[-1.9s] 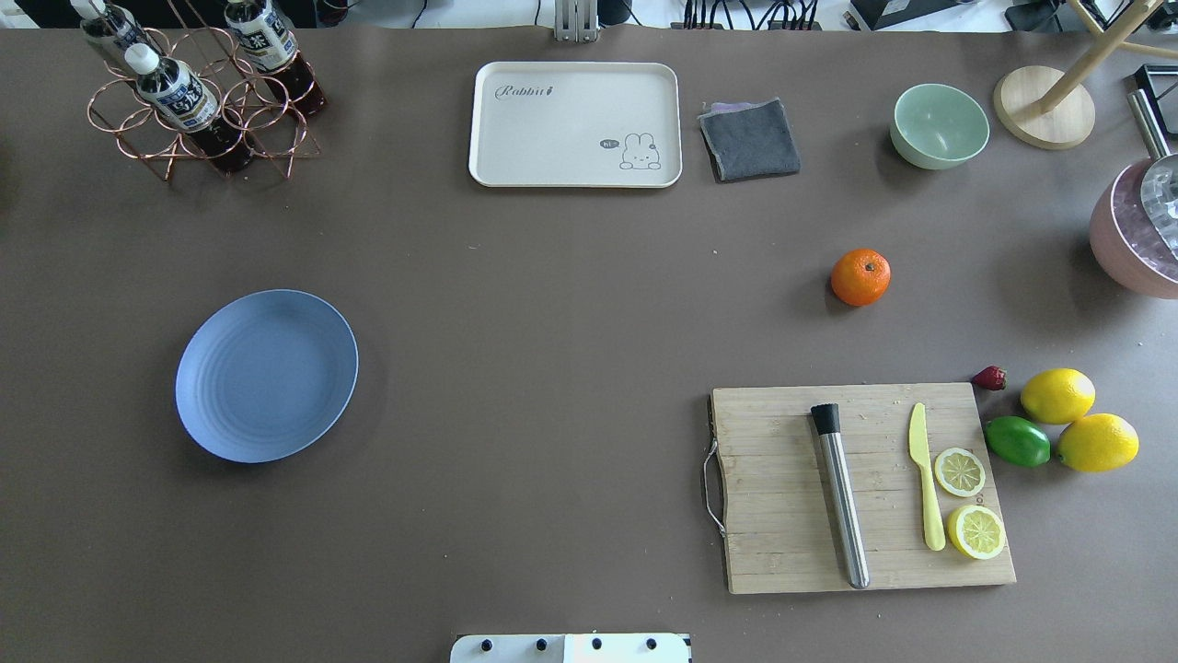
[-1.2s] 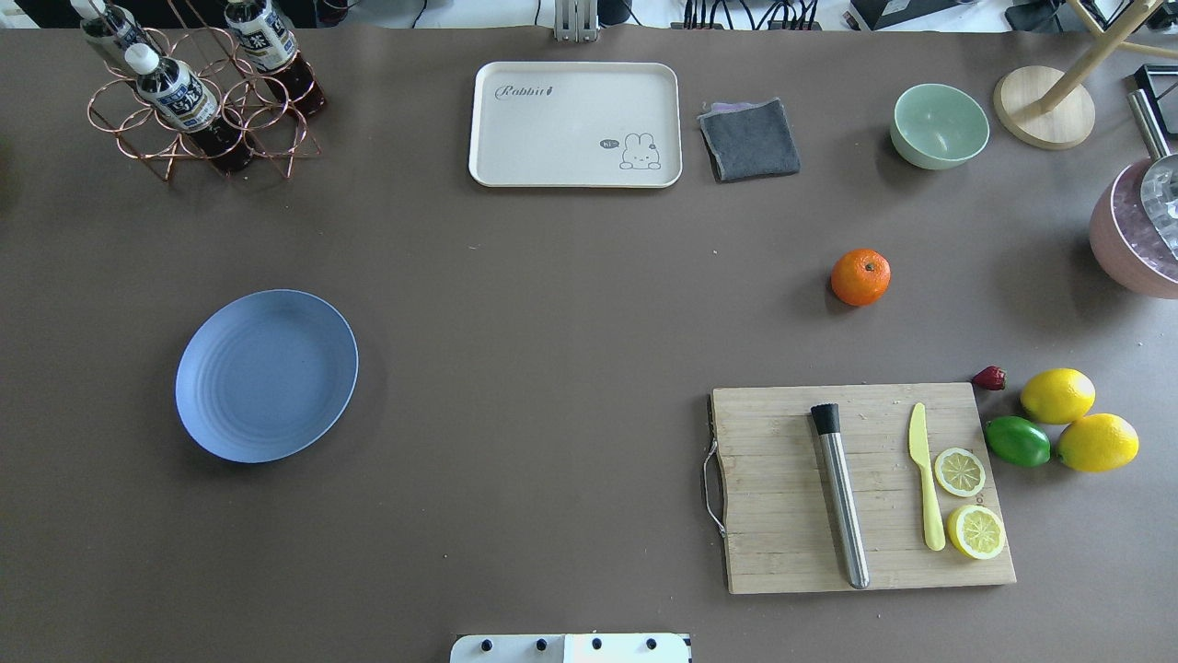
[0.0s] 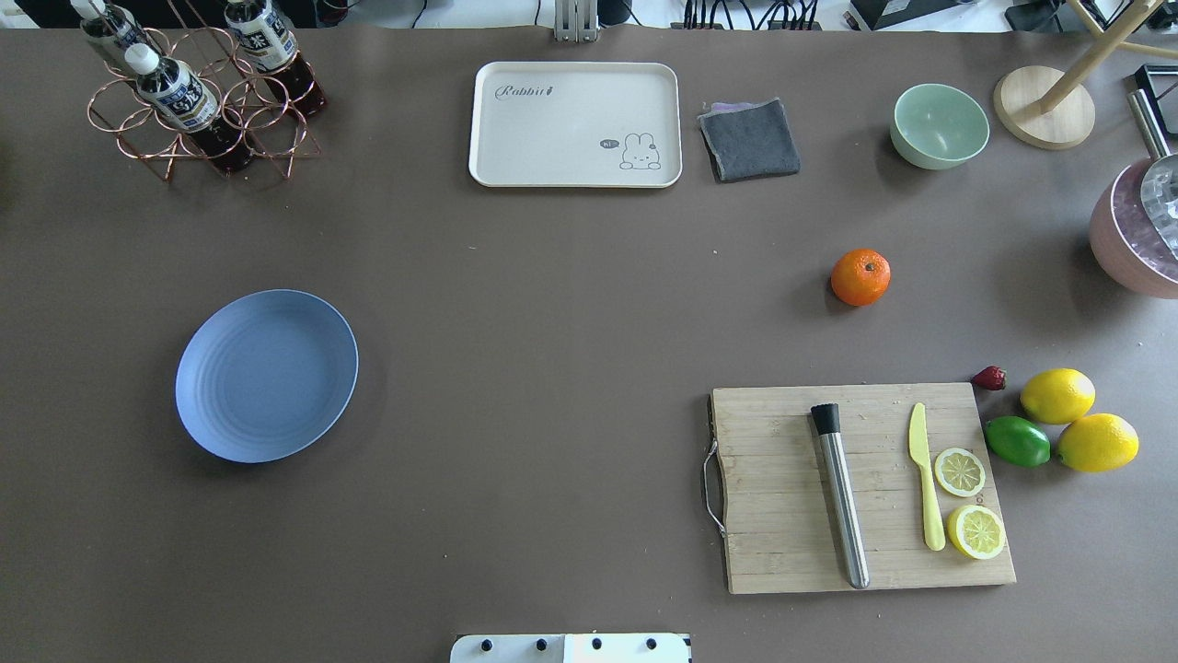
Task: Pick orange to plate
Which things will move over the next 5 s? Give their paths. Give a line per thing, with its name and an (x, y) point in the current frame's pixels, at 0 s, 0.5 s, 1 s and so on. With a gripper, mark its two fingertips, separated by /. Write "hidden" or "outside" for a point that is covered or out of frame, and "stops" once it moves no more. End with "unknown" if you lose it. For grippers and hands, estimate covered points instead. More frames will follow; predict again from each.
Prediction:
blue plate: (267, 376) (267, 376) (267, 376) (267, 376) (267, 376) (267, 376) (268, 376) (285, 369) (344, 346) (479, 306) (551, 297)
robot's left gripper: outside outside outside outside (62, 308)/(120, 305) (164, 355)/(220, 349) (181, 360)/(228, 357) (212, 359)/(220, 358) (263, 334)/(267, 334) (417, 298)/(420, 297) (477, 306)/(480, 305)
robot's right gripper: outside outside outside outside (1111, 239)/outside (1057, 246)/(1130, 246) (1052, 245)/(1125, 244) stops

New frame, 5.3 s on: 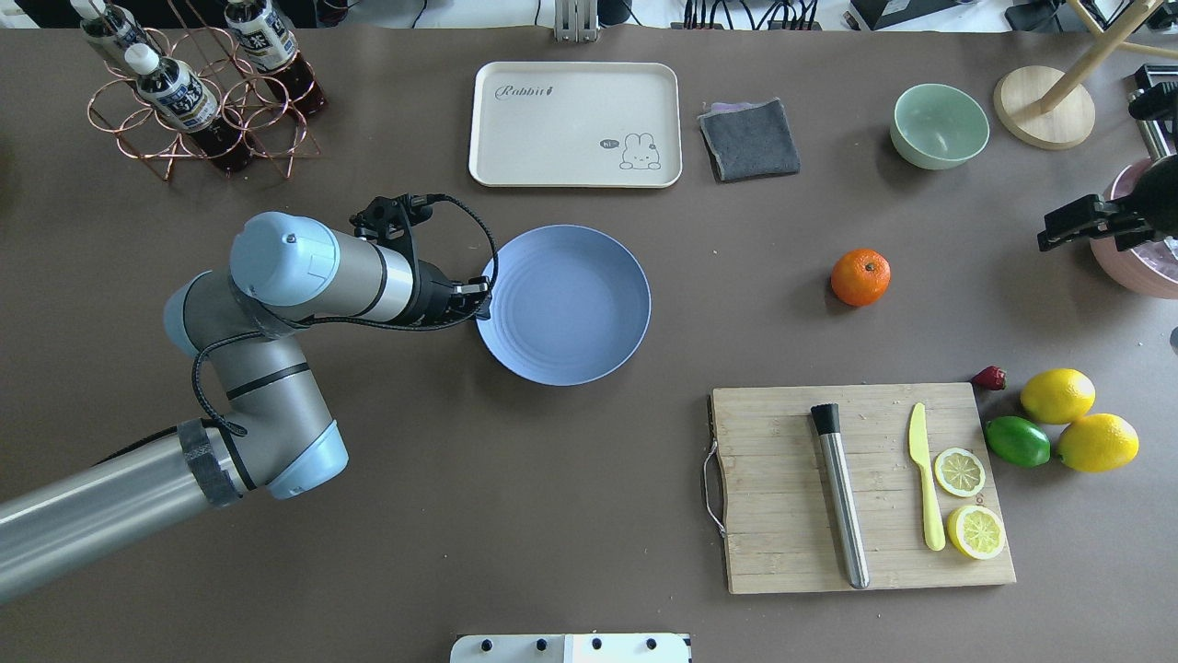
orange: (860, 276) (860, 276) (860, 276) (860, 276) (860, 276) (860, 276) (860, 276) (858, 276) (793, 275) (660, 286) (565, 309)
robot's left gripper: (484, 315)/(487, 313) (465, 311)/(499, 302) (329, 231)/(390, 217) (64, 154)/(139, 166) outside outside outside stops
robot's right gripper: (1043, 243)/(1115, 242) (1029, 240)/(1101, 239) (982, 231)/(1052, 227) (935, 229)/(1006, 225) (895, 229)/(965, 225) (847, 245)/(914, 240) (830, 271)/(893, 264) (826, 281)/(885, 274) (782, 277)/(831, 274) (625, 279)/(677, 285) (544, 302)/(595, 312)

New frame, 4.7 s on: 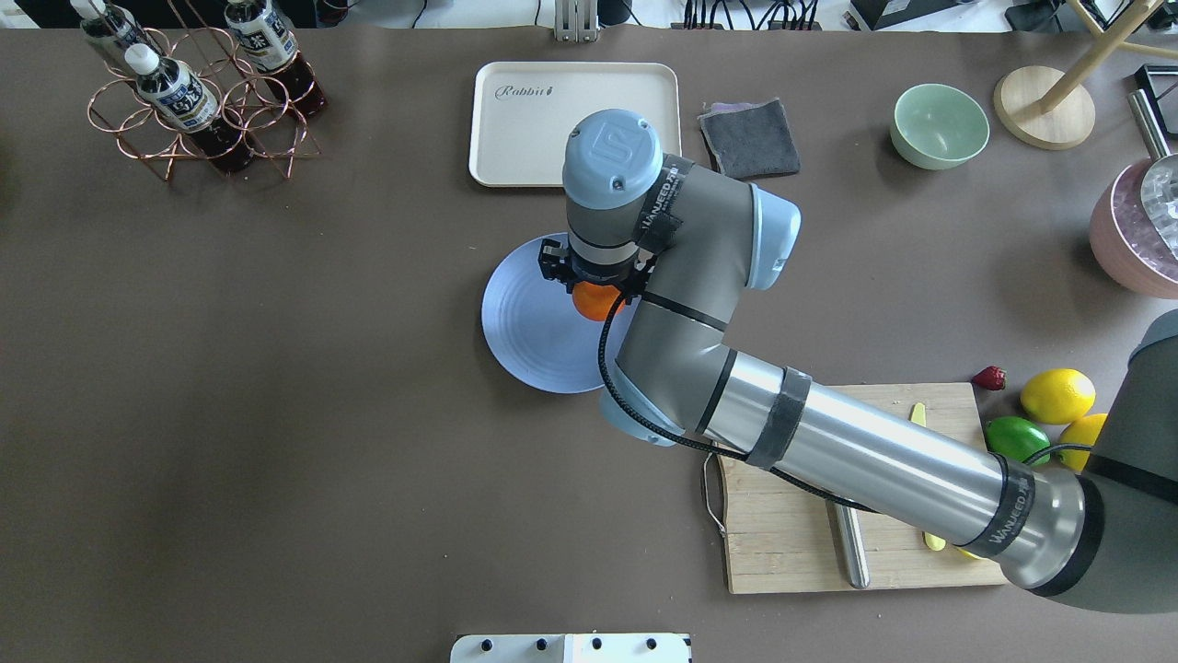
orange: (598, 293) (565, 310) stops
robot's right gripper: (576, 287)/(628, 297) (540, 310)/(590, 320) (537, 303)/(597, 313) (546, 256)/(614, 264) (691, 189)/(760, 191) (973, 185)/(1040, 168) outside outside outside stops

